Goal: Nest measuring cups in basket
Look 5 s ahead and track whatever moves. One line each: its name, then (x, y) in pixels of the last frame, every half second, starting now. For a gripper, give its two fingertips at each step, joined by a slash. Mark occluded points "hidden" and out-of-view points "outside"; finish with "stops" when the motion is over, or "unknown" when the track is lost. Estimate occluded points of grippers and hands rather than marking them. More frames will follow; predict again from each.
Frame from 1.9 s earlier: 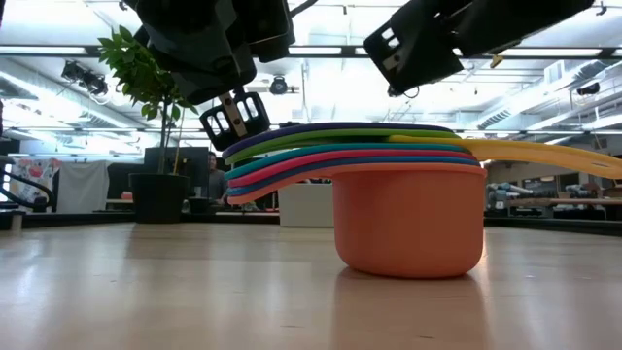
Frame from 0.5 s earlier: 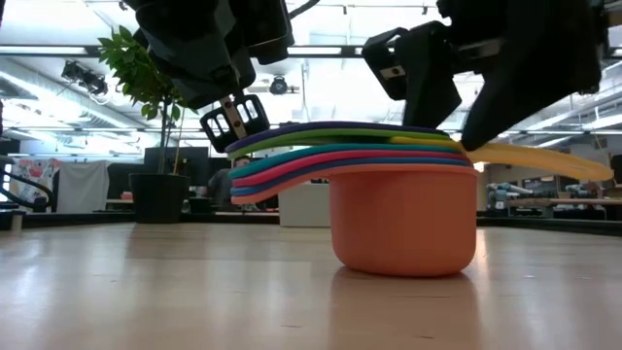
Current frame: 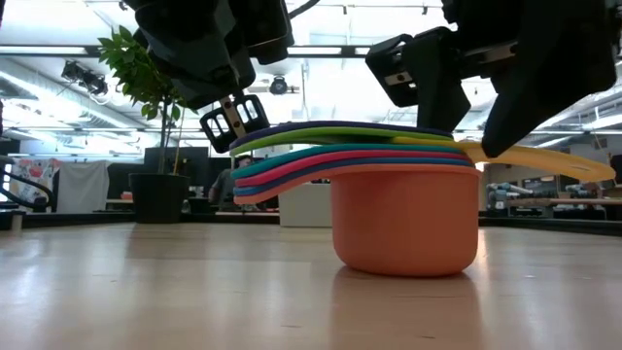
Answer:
stack of colorful measuring cups: (402, 189) (392, 189) (388, 188) (375, 186) (347, 182) (344, 181) (343, 181) (342, 181) (335, 182) stops
robot's left gripper: (233, 88)/(230, 81) (232, 89)/(228, 82) (226, 96)/(223, 89) (225, 96)/(222, 89) (224, 97)/(221, 89) (171, 125)/(163, 106) (158, 143)/(127, 97) (161, 182)/(155, 141) (147, 134)/(142, 88) (156, 168)/(178, 117) (131, 193)/(154, 136)
robot's right gripper: (485, 147)/(425, 150) (476, 183)/(414, 182) (462, 193)/(408, 191) (434, 191)/(404, 189) (396, 174)/(378, 173) (392, 173)/(375, 174) (393, 174)/(375, 173) (397, 178)/(379, 177) (383, 178)/(368, 178) (377, 177)/(362, 177) (379, 175)/(363, 175)

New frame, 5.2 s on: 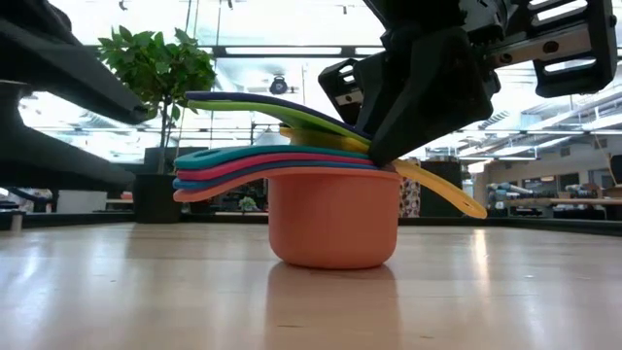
stack of colorful measuring cups: (330, 183) (327, 184) (324, 185) (321, 186) (312, 183) (303, 180) (302, 180) stops
robot's left gripper: (140, 186)/(161, 130) (182, 244)/(190, 201) (201, 217)/(210, 185) (211, 229)/(221, 212) (199, 207)/(209, 187) (144, 206)/(148, 168) (168, 164)/(183, 121) (134, 157)/(143, 57) (176, 100)/outside (170, 48)/outside (144, 64)/outside
robot's right gripper: (377, 174)/(361, 174) (366, 172)/(352, 172) (364, 172)/(350, 172) (362, 172)/(349, 172) (362, 173)/(348, 173) (364, 175)/(350, 175) (361, 174)/(349, 174) (358, 174)/(346, 174) (352, 174)/(341, 174) stops

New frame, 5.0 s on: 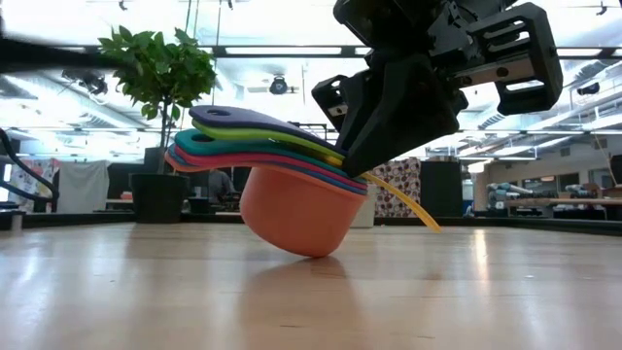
robot's left gripper: (144, 64)/outside (169, 150)/(191, 87) (158, 141)/(178, 79) (161, 186)/(186, 130) (189, 169)/(212, 112) (179, 153)/(200, 94) (204, 149)/(226, 89) (226, 156)/(249, 102) (247, 161)/(271, 110) (272, 173)/(293, 134) (283, 155)/(295, 134)

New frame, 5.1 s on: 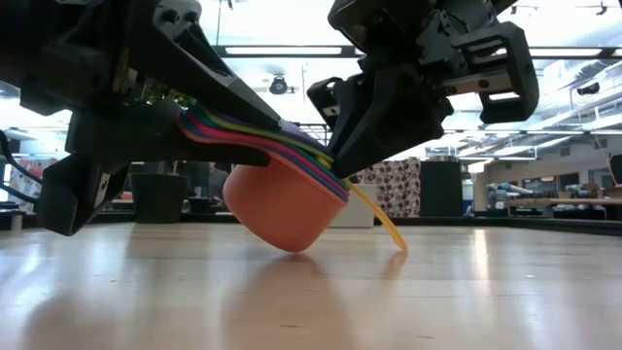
stack of colorful measuring cups: (286, 179) (284, 176) (287, 161) (292, 126) (301, 84) (314, 81) (319, 94) (321, 112) (321, 141) (323, 156) (326, 162)
robot's left gripper: (284, 154)/(295, 132) (285, 152)/(296, 130) (293, 133)/(303, 111) (311, 95)/(321, 75) (302, 61)/(310, 48) (310, 61)/(315, 52) (306, 81)/(309, 74) (309, 96)/(312, 89) (317, 124)/(320, 118) (315, 138)/(318, 132) (320, 150)/(323, 144)
robot's right gripper: (339, 171)/(329, 170) (333, 168)/(323, 168) (334, 153)/(327, 154) (339, 121)/(333, 122) (331, 74)/(328, 75) (337, 68)/(335, 68) (331, 89)/(331, 89) (332, 104)/(332, 104) (334, 133)/(334, 133) (334, 149)/(333, 149) (339, 154)/(338, 154)

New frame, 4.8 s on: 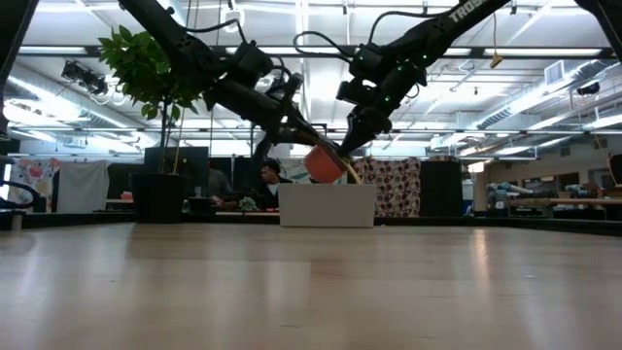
stack of colorful measuring cups: (325, 160) (328, 165) (326, 172) (320, 181) (315, 189) stops
robot's left gripper: (318, 144)/(321, 137) (318, 153)/(322, 147) (317, 164)/(320, 158) (311, 175)/(315, 170) (304, 186)/(307, 181) (311, 191)/(314, 186) (312, 189)/(317, 178) (312, 188)/(318, 175) (312, 178)/(316, 164) (310, 172)/(314, 158) (298, 185)/(304, 172)
robot's right gripper: (336, 151)/(335, 151) (339, 154)/(338, 153) (340, 154)/(339, 154) (339, 169)/(339, 169) (334, 174)/(333, 174) (328, 168)/(327, 167) (330, 159)/(330, 158) (337, 146)/(336, 146) stops

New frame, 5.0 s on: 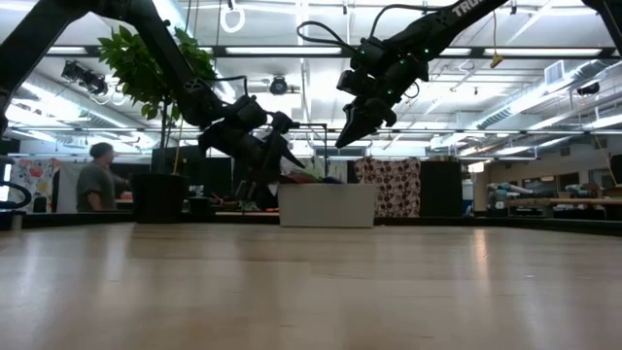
robot's left gripper: (298, 185)/(304, 172) (275, 184)/(284, 172) (273, 176)/(282, 164) (267, 174)/(277, 164) (270, 176)/(280, 167) (277, 186)/(287, 177) (281, 186)/(291, 176) (317, 189)/(327, 179) (302, 182)/(312, 173) (300, 182)/(310, 174) (292, 179)/(302, 171)
robot's right gripper: (337, 146)/(336, 146) (337, 146)/(336, 146) (336, 145)/(336, 145) (333, 139)/(332, 140) (327, 167)/(327, 167) (330, 177)/(329, 176) (331, 188)/(330, 188) (325, 187)/(324, 187) (329, 189)/(328, 189) (329, 174)/(329, 174) (345, 161)/(344, 161)

